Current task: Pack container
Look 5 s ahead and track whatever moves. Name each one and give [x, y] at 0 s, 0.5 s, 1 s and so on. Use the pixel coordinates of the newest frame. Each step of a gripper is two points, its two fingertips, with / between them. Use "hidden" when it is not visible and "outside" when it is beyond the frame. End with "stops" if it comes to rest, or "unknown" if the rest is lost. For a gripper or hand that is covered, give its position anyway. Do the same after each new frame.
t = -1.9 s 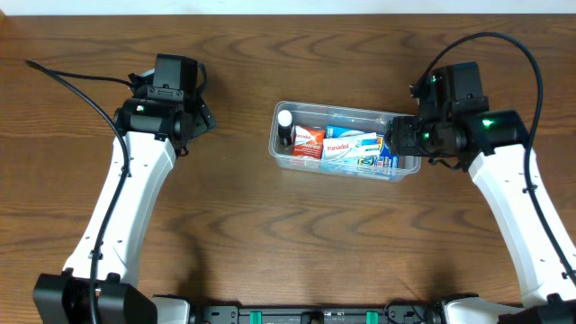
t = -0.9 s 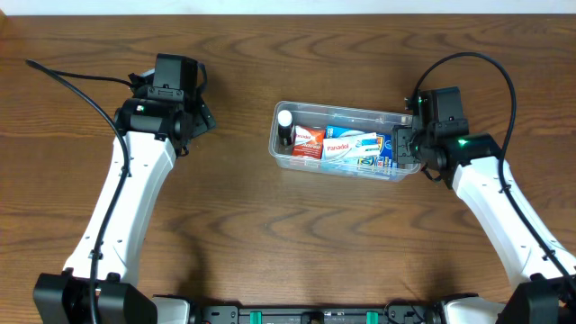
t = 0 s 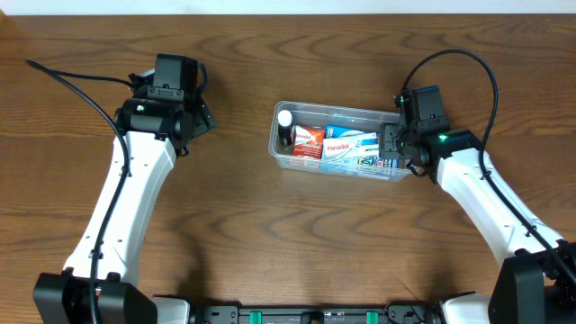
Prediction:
robot's right gripper: [383, 138]/[410, 139] [383, 138]/[411, 139] [382, 136]/[415, 137] [368, 144]/[375, 142] [353, 147]/[353, 147] [336, 137]/[336, 137] [336, 155]/[336, 155] [338, 162]/[338, 162] [338, 153]/[338, 153] [325, 134]/[325, 134] [294, 150]/[294, 150]

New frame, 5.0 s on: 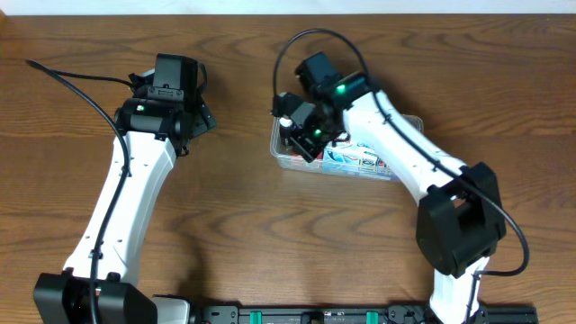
red Panadol box: [310, 142] [310, 142] [309, 144] [309, 148] [309, 152] stops
dark bottle with white cap: [286, 128] [286, 128] [286, 130] [285, 135] [284, 140] stops
robot's right gripper: [294, 150]/[294, 150] [291, 136]/[291, 136] [298, 142]/[298, 142] [303, 155]/[303, 155] [301, 166]/[301, 166] [302, 156]/[302, 156] [414, 107]/[414, 107] [547, 278]/[551, 277] outside outside outside

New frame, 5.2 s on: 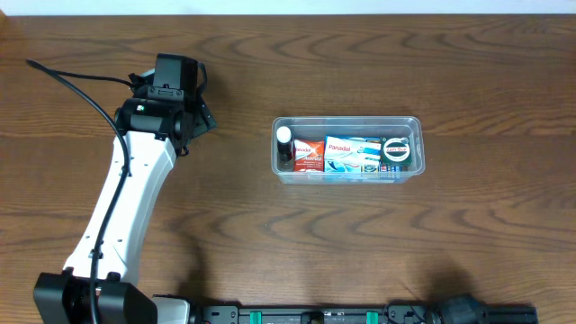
robot's left gripper: [149, 136]/[193, 116] [149, 136]/[193, 116] [149, 136]/[193, 116] [149, 136]/[193, 116] [149, 136]/[193, 116] [149, 136]/[193, 116] [149, 136]/[193, 116] [149, 136]/[193, 116] [149, 136]/[193, 116] [149, 136]/[193, 116] [131, 164]/[177, 140]
robot's right gripper: outside [502, 305]/outside [421, 201]/[473, 190] [399, 193]/[444, 184] [383, 199]/[424, 185] [383, 201]/[424, 190] [383, 201]/[424, 190] [399, 192]/[443, 184] stops

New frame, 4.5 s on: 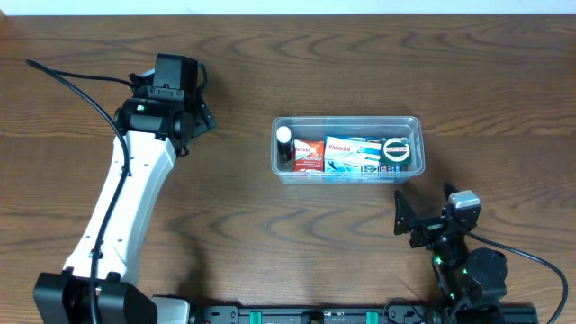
robot's left gripper: [149, 136]/[193, 116] [131, 164]/[177, 140] [121, 229]/[163, 201] [138, 202]/[175, 180] [139, 191]/[184, 180] [144, 188]/[192, 181] stops

